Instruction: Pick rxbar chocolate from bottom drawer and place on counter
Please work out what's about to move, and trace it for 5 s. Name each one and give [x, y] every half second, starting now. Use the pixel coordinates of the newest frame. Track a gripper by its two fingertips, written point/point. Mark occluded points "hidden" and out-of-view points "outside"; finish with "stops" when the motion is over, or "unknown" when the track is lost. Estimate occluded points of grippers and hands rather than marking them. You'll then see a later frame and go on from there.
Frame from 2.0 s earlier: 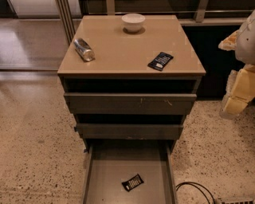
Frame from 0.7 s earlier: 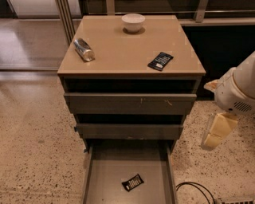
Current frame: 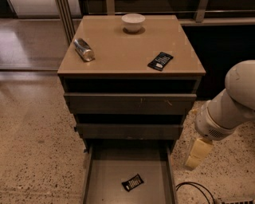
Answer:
robot gripper: [188, 168]/[192, 112] [186, 170]/[188, 114] [178, 180]/[176, 125] [168, 191]/[166, 139] [161, 196]/[160, 146] [155, 198]/[155, 148] [148, 200]/[149, 151] [141, 202]/[142, 157] [141, 202]/[143, 162] [142, 202]/[144, 165] [140, 202]/[142, 166]

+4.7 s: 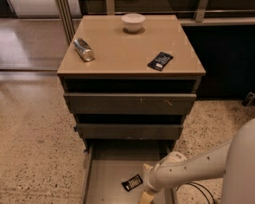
robot gripper: [142, 202]/[144, 165] [139, 202]/[141, 167] [135, 202]/[136, 172] [132, 202]/[133, 177] [130, 202]/[131, 178] [129, 202]/[132, 175] [128, 202]/[132, 172] [127, 202]/[132, 170] [127, 202]/[132, 172] stops

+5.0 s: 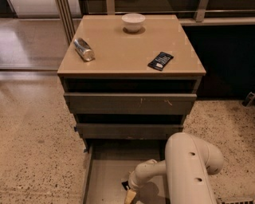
black rxbar chocolate bar: [133, 182] [133, 182] [133, 182] [133, 182] [133, 182] [133, 184] [133, 186] [135, 185] [139, 177] [140, 171] [140, 170]
robot gripper: [127, 202]/[130, 173] [127, 202]/[130, 173] [127, 202]/[130, 174] [126, 200]/[129, 176] [126, 192]/[127, 180] [126, 190]/[127, 183] [126, 190]/[127, 184] [129, 186]/[130, 180] [133, 176]/[133, 169] [134, 170]/[134, 163] [134, 169]/[134, 163]

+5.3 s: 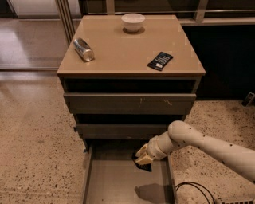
black rxbar chocolate bar: [141, 163] [147, 147] [150, 131] [150, 124] [147, 105] [141, 77] [128, 57] [109, 45] [98, 34] [100, 38] [104, 46]
robot gripper: [135, 161]/[136, 155] [141, 145]/[142, 139] [143, 127]/[144, 121] [142, 121]/[143, 115] [141, 102]/[141, 95] [134, 75]/[133, 67] [120, 53]/[119, 45] [101, 41]/[100, 32] [90, 29]/[89, 21] [92, 33]/[91, 25] [97, 41]/[97, 34]

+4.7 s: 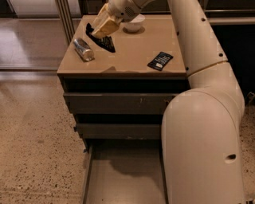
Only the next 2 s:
black rxbar chocolate bar: [101, 39] [106, 49] [108, 54] [108, 57] [108, 59]
robot gripper: [92, 34]/[92, 27] [99, 44]/[99, 38] [100, 49]/[101, 44] [99, 52]/[99, 47] [98, 55]/[98, 51]

